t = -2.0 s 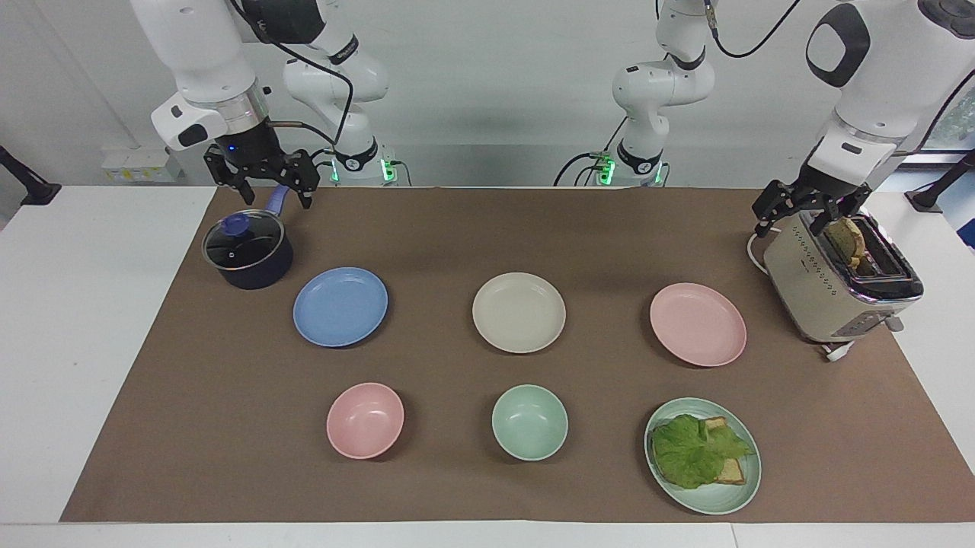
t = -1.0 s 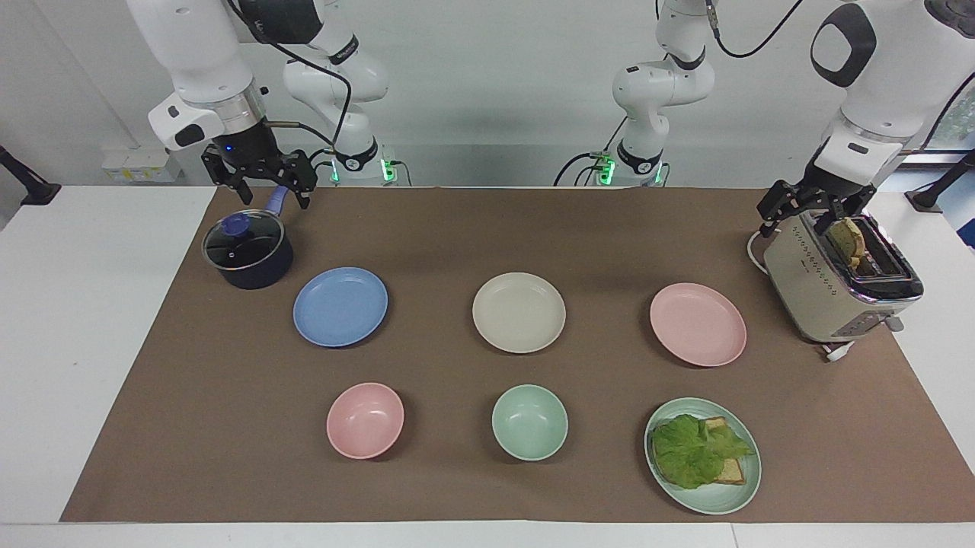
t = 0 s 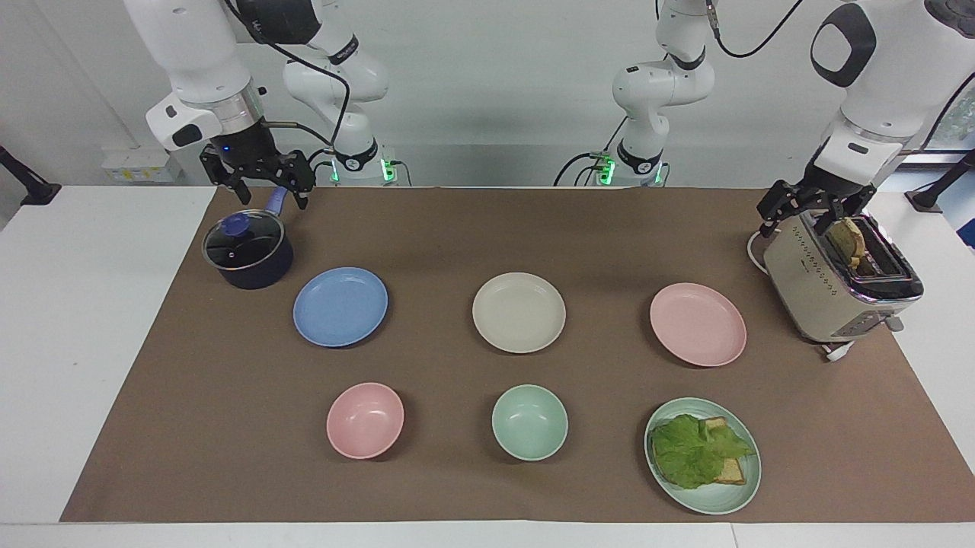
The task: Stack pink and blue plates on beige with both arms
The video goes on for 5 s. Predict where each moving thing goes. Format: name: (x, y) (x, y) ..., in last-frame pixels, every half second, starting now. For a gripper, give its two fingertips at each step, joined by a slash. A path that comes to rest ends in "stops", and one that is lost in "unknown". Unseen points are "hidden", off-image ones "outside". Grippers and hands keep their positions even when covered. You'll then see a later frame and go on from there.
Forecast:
robot's left gripper: (768, 232)/(819, 229) (768, 232)/(819, 229) (768, 232)/(819, 229) (768, 232)/(819, 229) (768, 232)/(819, 229) (767, 232)/(817, 230) (769, 232)/(819, 229) (769, 233)/(819, 229) (746, 285)/(787, 280) (717, 310)/(753, 305) (722, 308)/(735, 305)

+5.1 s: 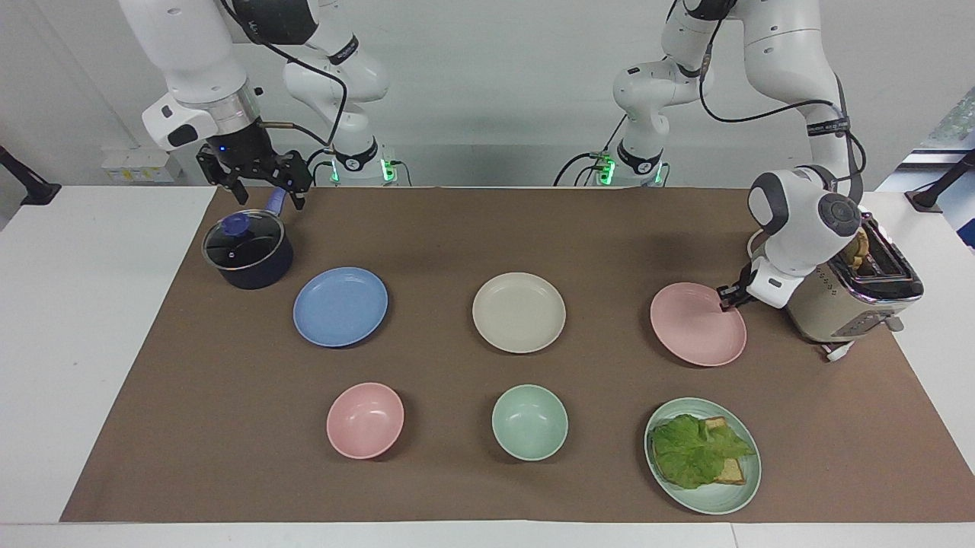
pink plate: (698, 324) (690, 307) (604, 296) (534, 298) (519, 311) stops
blue plate: (340, 306) (340, 306) (340, 306) (340, 306) (340, 306) (340, 306) (341, 304) (360, 298) (428, 304) (489, 306) (513, 306)
robot's left gripper: (724, 307)/(733, 305) (737, 291)/(739, 290) (644, 277)/(646, 276) (559, 288)/(562, 287) (572, 299)/(603, 290) (697, 275)/(737, 268) (748, 246)/(798, 245) (746, 235)/(797, 234) (745, 234)/(796, 232) (747, 233)/(799, 230) (756, 233)/(807, 230)
robot's right gripper: (246, 200)/(298, 205) (243, 200)/(296, 205) (224, 206)/(277, 209) (227, 235)/(277, 232) (258, 281)/(302, 276) (277, 302)/(310, 297) (295, 303)/(304, 301) (301, 297)/(303, 297) (376, 297)/(378, 297) (456, 300)/(458, 300) (470, 300)/(472, 300)

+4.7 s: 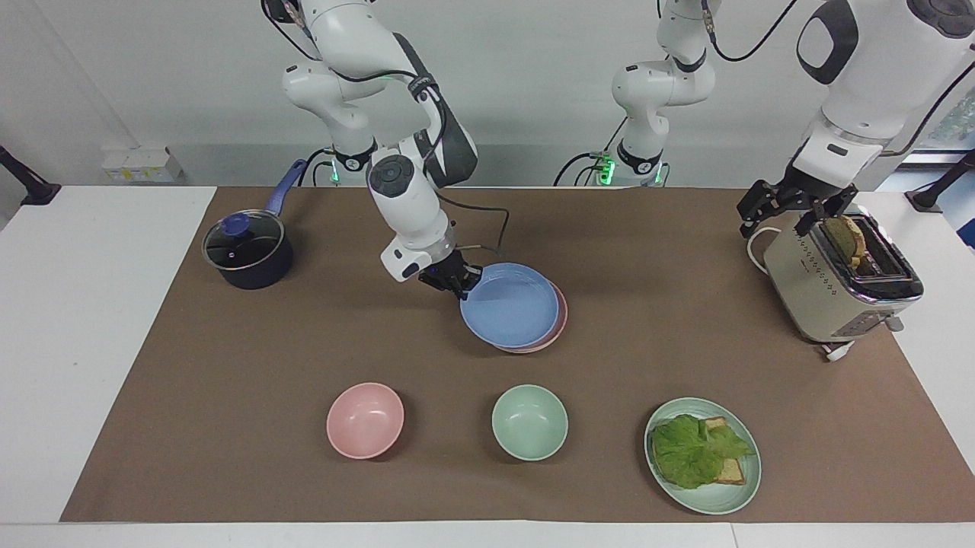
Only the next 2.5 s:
robot's right gripper: (462, 297)/(464, 297) (470, 302)/(472, 302) (460, 295)/(479, 296) (392, 287)/(435, 291) (298, 265)/(345, 270) (249, 200)/(301, 209)

